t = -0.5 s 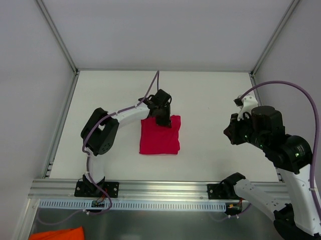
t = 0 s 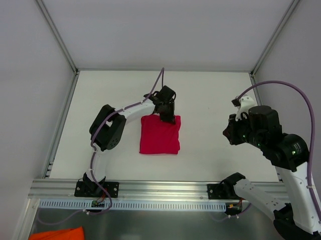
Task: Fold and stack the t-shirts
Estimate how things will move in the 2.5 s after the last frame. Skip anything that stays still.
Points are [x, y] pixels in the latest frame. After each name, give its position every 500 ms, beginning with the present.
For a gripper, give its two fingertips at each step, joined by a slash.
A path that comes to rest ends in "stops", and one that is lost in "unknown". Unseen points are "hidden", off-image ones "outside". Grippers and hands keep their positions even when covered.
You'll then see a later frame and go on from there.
robot's left gripper: [174, 123]/[174, 123] [169, 116]/[169, 116] [161, 111]/[161, 111] [158, 125]/[159, 125] [130, 131]/[145, 123] [122, 138]/[135, 129]
robot's right gripper: [224, 132]/[224, 132] [228, 137]/[228, 137] [227, 141]/[227, 141] [218, 143]/[218, 143] [207, 130]/[226, 127] [212, 128]/[231, 127]

